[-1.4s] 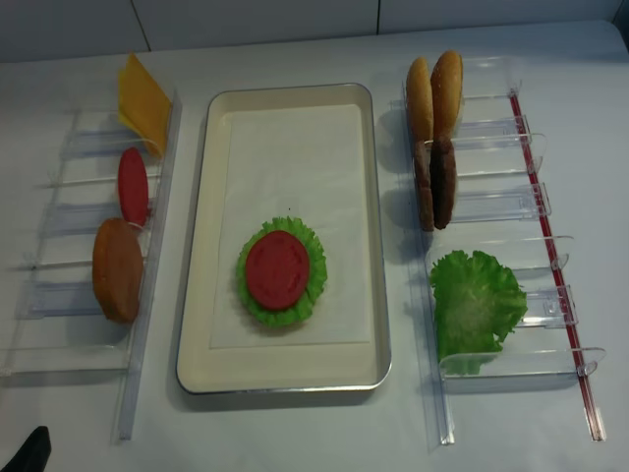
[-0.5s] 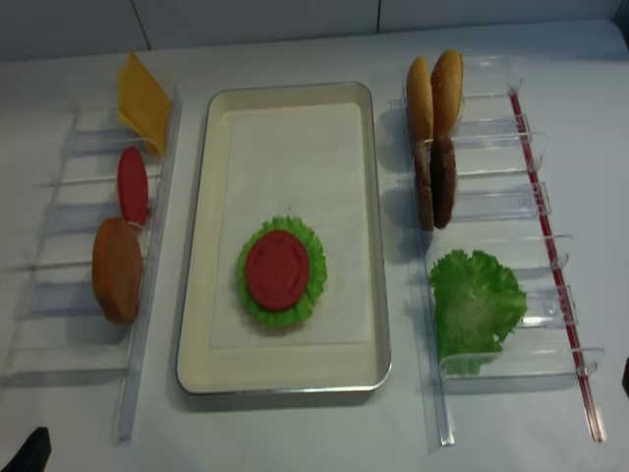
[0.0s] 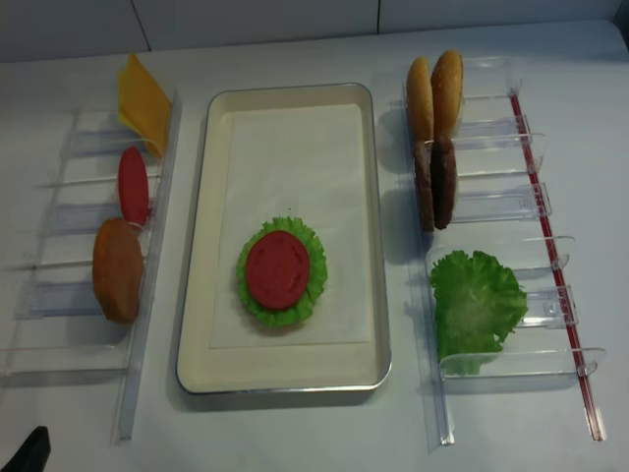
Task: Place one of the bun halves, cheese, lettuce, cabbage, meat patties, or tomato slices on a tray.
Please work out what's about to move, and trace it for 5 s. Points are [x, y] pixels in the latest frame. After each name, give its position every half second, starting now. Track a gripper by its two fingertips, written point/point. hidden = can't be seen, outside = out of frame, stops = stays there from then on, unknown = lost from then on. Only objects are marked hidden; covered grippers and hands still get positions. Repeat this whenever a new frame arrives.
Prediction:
brown meat patty: [424, 185] [424, 185] [424, 185] [424, 185] [424, 185] [424, 185] [424, 185] [424, 185] [424, 185] [425, 186] [381, 195]
right gripper: outside outside outside [417, 144]/[439, 132] [399, 167]/[441, 156] [391, 178]/[441, 168] [390, 181]/[440, 172] [389, 190]/[437, 183] [397, 194]/[435, 188] [415, 190]/[431, 188] [371, 191]/[386, 191]

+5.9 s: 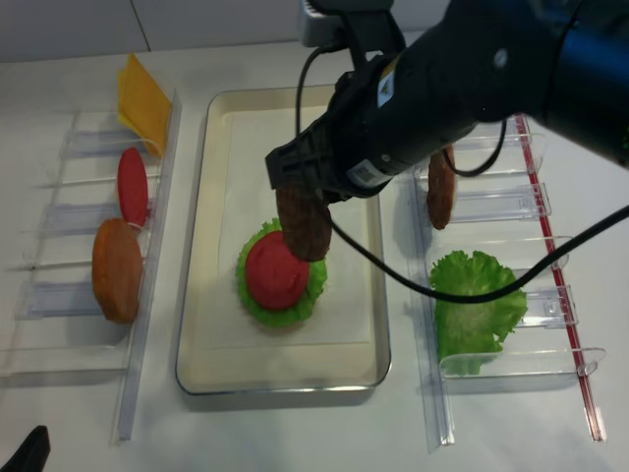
brown meat patty: [303, 211] [276, 222] [274, 235] [272, 249] [272, 256] [273, 257] [274, 257] [271, 251] [273, 256] [274, 260] [278, 266]
right gripper: [293, 193]/[308, 198] [279, 200]/[292, 207] [278, 212]/[290, 219] [276, 223]/[288, 231] [276, 230]/[288, 238] [279, 231]/[290, 239] [281, 231]/[292, 239] [278, 225]/[289, 234] [279, 230]/[290, 238] [280, 235]/[291, 243] [274, 224]/[307, 241]

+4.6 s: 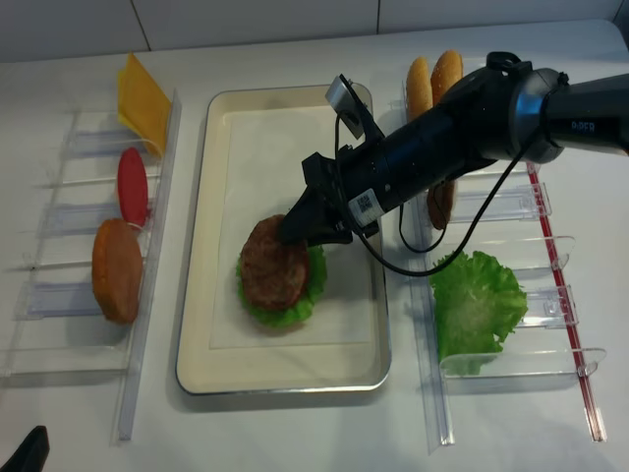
right gripper: [280, 237]/[291, 244] [272, 219]/[313, 240] [301, 207]/[306, 215] [371, 91]/[378, 105] [439, 92]/[446, 104] [493, 183]/[497, 198] [586, 260]/[588, 277] outside outside outside outside

